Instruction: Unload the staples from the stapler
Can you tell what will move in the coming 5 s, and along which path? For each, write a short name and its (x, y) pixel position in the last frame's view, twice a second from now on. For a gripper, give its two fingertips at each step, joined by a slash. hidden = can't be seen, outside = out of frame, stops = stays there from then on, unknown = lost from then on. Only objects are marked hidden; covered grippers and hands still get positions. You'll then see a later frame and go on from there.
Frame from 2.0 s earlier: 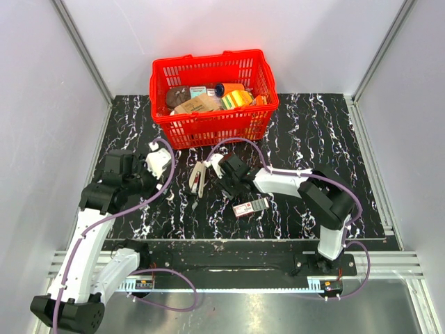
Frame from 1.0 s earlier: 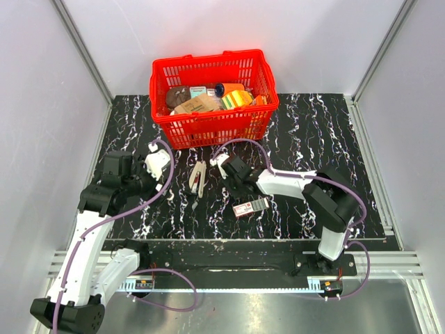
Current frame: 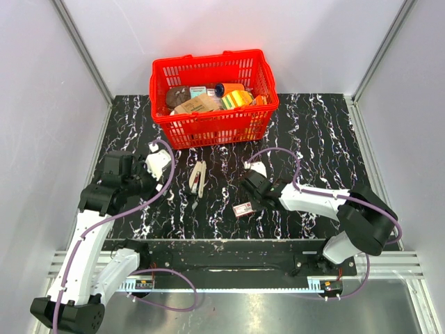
robot's left gripper: (155, 178)/(170, 194) (155, 178)/(170, 194) (155, 178)/(170, 194) (157, 179)/(171, 194) (180, 191)/(188, 206) (190, 193)/(196, 204) (195, 199)/(198, 205) (196, 203)/(197, 206) (199, 206)/(200, 207) (199, 200)/(199, 201) (201, 201)/(201, 202)
robot's right gripper: (256, 204)/(257, 204) (256, 205)/(257, 204) (254, 205)/(259, 204) (246, 192)/(249, 191) (248, 195)/(251, 194) stops

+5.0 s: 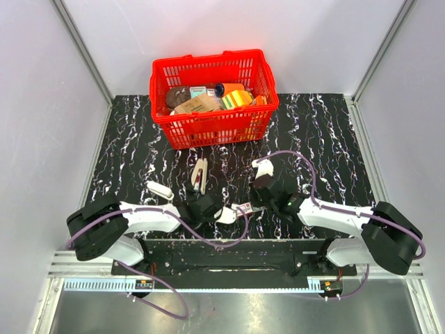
small silver staple strip: hidden hidden hidden (200, 201) (200, 201) (201, 201) (203, 202) (206, 202) (209, 202) hidden (210, 209)
robot's left gripper: (201, 201)/(201, 203) (203, 205)/(203, 211) (198, 189)/(198, 193) (169, 171)/(171, 174) (177, 187)/(181, 194) (195, 196)/(198, 208) (197, 195)/(198, 207) (200, 194)/(201, 207) (203, 196)/(204, 205) (205, 201)/(205, 205) (203, 209)/(204, 214)
robot's right gripper: (250, 193)/(252, 193) (249, 195)/(252, 194) (245, 192)/(248, 190) (206, 194)/(212, 190) (205, 196)/(210, 192) (236, 189)/(239, 188) (240, 190)/(243, 189) stops

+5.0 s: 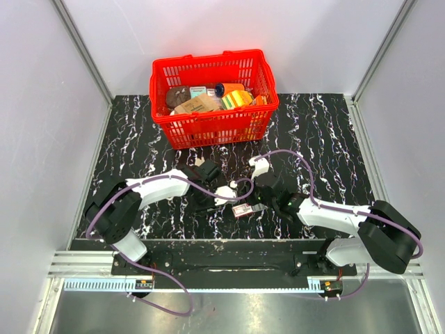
small silver staple strip: (210, 209) (209, 210) hidden (203, 144) (210, 140) (207, 145) (207, 146) (207, 147) (207, 150) hidden hidden
robot's left gripper: (203, 209)/(204, 215) (201, 206)/(201, 214) (202, 209)/(202, 211) (208, 153)/(209, 154) (211, 131)/(211, 131) (208, 137)/(207, 138) (209, 138)/(208, 139) (209, 140)/(209, 140) (208, 138)/(210, 141) (188, 154)/(194, 159) (184, 164)/(189, 169)
robot's right gripper: (241, 191)/(242, 191) (242, 193)/(243, 192) (242, 193)/(243, 192) (238, 174)/(242, 173) (225, 162)/(233, 156) (211, 149)/(216, 144) (209, 147)/(212, 144) (206, 147)/(207, 146) (213, 151)/(213, 151) (249, 188)/(249, 188) (257, 201)/(257, 201)

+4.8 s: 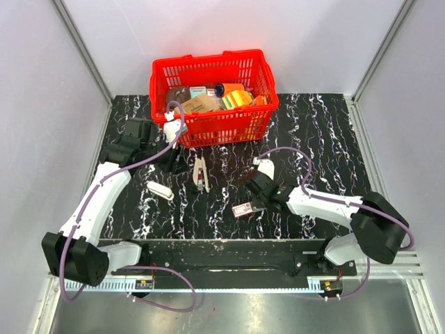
robot's left gripper: (184, 163)/(189, 168) (185, 166)/(190, 171) (186, 166)/(191, 172) (186, 167)/(191, 172) (186, 167)/(191, 172) (186, 166)/(192, 172) (187, 167)/(192, 172) (206, 182)/(209, 189) (217, 195)/(219, 203) (224, 200)/(225, 208) (228, 203)/(229, 211)
robot's right gripper: (256, 199)/(256, 199) (259, 201)/(259, 201) (259, 202)/(259, 202) (260, 203)/(260, 203) (261, 204)/(261, 204) (259, 204)/(263, 204) (259, 202)/(264, 201) (269, 194)/(272, 194) (268, 198)/(271, 199) stops

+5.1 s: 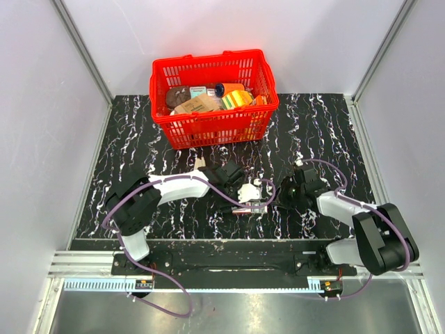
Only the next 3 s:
robot's right gripper: (268, 201)/(270, 202) (267, 204)/(269, 205) (265, 203)/(266, 204) (263, 204)/(263, 204) (259, 202)/(259, 203) (251, 201)/(252, 203) (248, 200)/(250, 202)

